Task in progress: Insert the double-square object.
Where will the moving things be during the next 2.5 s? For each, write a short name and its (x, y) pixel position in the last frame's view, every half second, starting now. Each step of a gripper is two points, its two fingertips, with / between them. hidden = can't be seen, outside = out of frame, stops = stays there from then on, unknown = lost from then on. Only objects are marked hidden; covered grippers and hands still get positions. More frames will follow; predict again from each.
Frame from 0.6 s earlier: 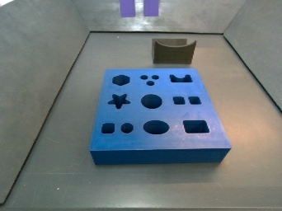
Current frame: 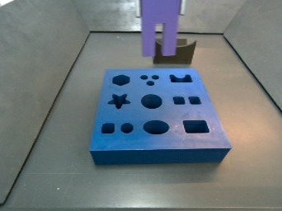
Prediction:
purple double-square peg: (160, 22) (168, 36) (182, 51) (191, 67) (195, 76) (191, 83)
gripper: (173, 11)/(148, 13) (179, 33)/(155, 35) (193, 53)/(170, 54) (202, 64)/(180, 66) (206, 73)/(185, 75) (198, 80)/(178, 81)

